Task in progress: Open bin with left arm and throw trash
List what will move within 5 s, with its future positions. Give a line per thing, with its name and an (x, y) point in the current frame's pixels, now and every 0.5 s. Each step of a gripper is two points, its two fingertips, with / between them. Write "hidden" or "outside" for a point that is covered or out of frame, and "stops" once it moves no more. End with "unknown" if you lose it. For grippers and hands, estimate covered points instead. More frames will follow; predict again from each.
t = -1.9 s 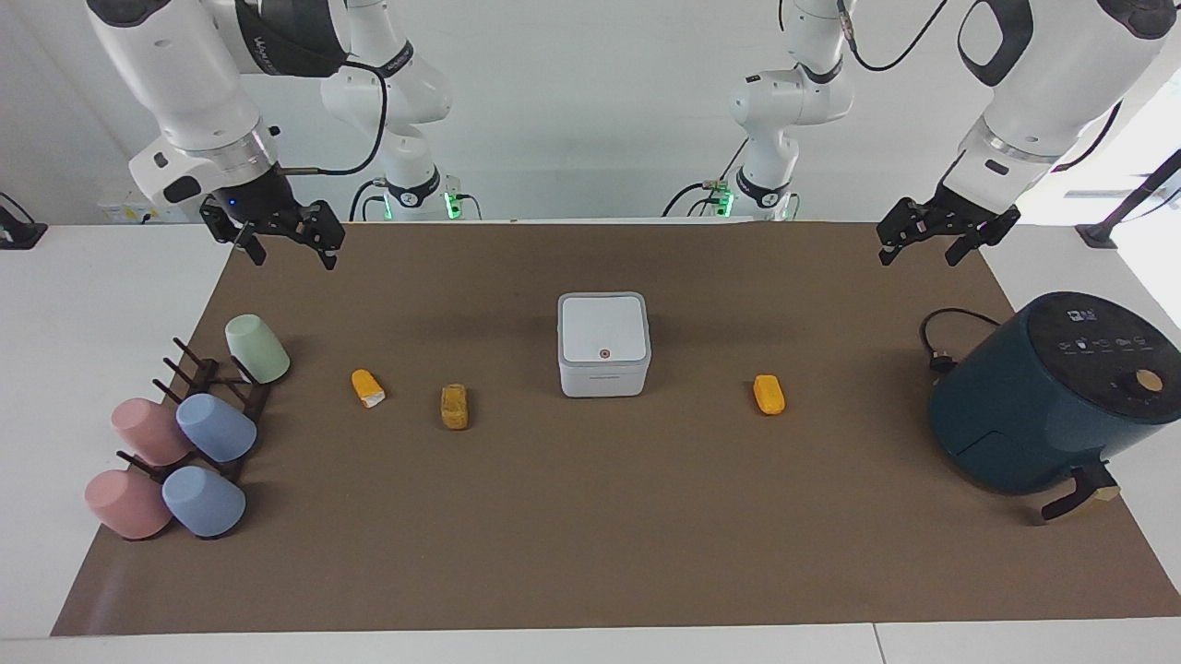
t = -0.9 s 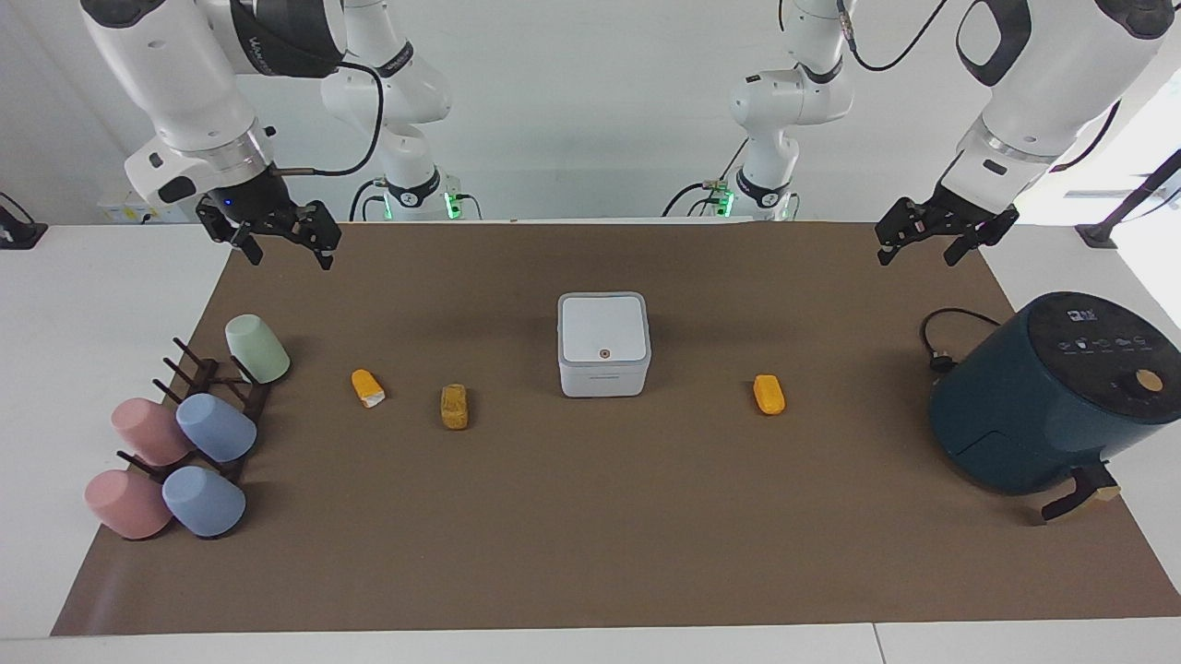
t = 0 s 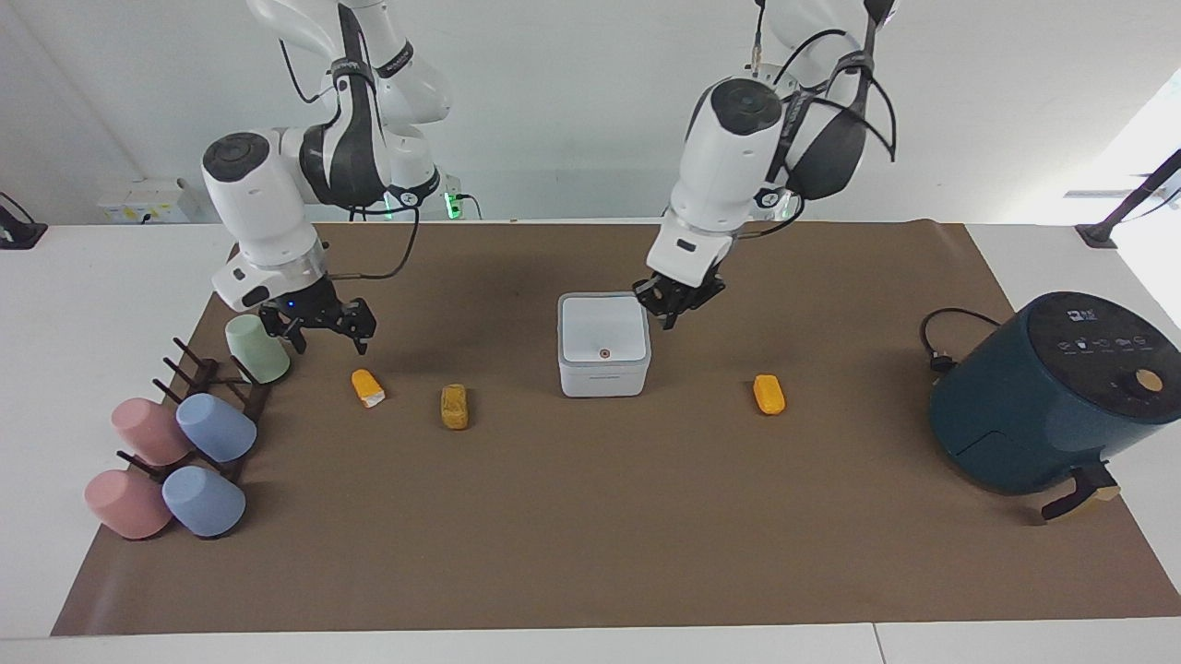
white bin lid: (603, 326) (603, 326) (603, 326) (603, 326) (603, 314) (602, 295) (602, 284) stops
orange piece with white tip: (367, 387) (367, 387) (365, 389) (367, 380) (414, 356) (510, 335) (582, 321) stops
yellow-orange block: (768, 393) (768, 393) (768, 393) (768, 393) (768, 393) (768, 393) (768, 393) (770, 395) (772, 395) (778, 390) (726, 366)
robot's left gripper: (667, 326)/(668, 326) (617, 353)/(618, 353) (606, 357)/(607, 357) (606, 357)/(607, 357) (616, 354)/(616, 354) (730, 312)/(731, 312) (790, 367)/(822, 367) (766, 397)/(811, 399) (761, 406)/(800, 408) (772, 408)/(794, 409) (711, 377)/(734, 375)
robot's right gripper: (305, 350)/(361, 351) (332, 382)/(383, 382) (343, 395)/(386, 390) (359, 391)/(379, 388) (399, 355)/(421, 354) (505, 340)/(525, 340) (582, 319)/(601, 320) (564, 314)/(609, 318) (506, 340)/(561, 340) (433, 392)/(486, 389) (435, 414)/(472, 411)

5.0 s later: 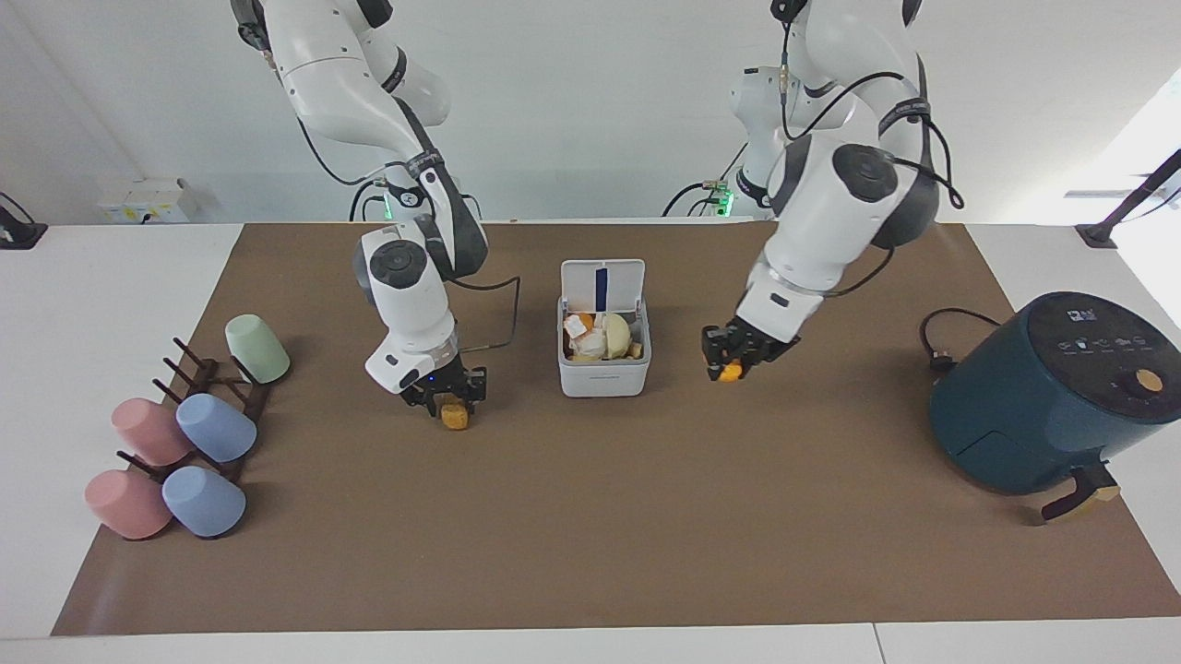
golden brown block: (454, 409) (442, 403) (431, 372) (444, 330) (468, 312) (555, 316) (604, 331) (609, 336) (603, 334) stops
yellow-orange block: (729, 367) (636, 343) (608, 334) (614, 331) (618, 330) stops
robot's left gripper: (716, 378)/(739, 376) (615, 351)/(638, 352) (593, 342)/(615, 345) (593, 341)/(632, 345) (634, 317)/(690, 320) (825, 305)/(882, 303) (867, 261)/(927, 262) (870, 246)/(931, 245) stops
robot's right gripper: (435, 414)/(472, 411) (432, 406)/(456, 405) (420, 372)/(446, 372) (438, 317)/(466, 317) (451, 310)/(478, 309) (548, 317)/(573, 317) (608, 332)/(631, 333) (602, 337)/(624, 339) (594, 334)/(616, 336) (594, 335)/(616, 337) (581, 331)/(622, 336)

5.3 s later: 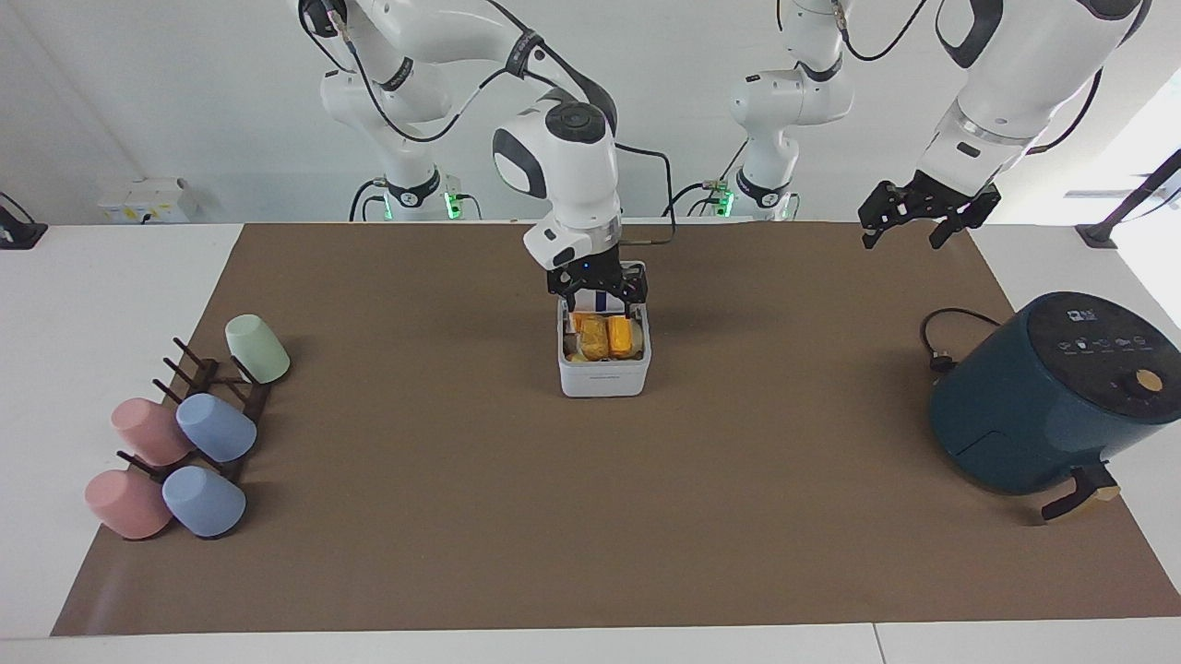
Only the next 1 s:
robot's right gripper: (575, 311)/(626, 317) (502, 321)/(560, 326) (357, 339)/(421, 338)

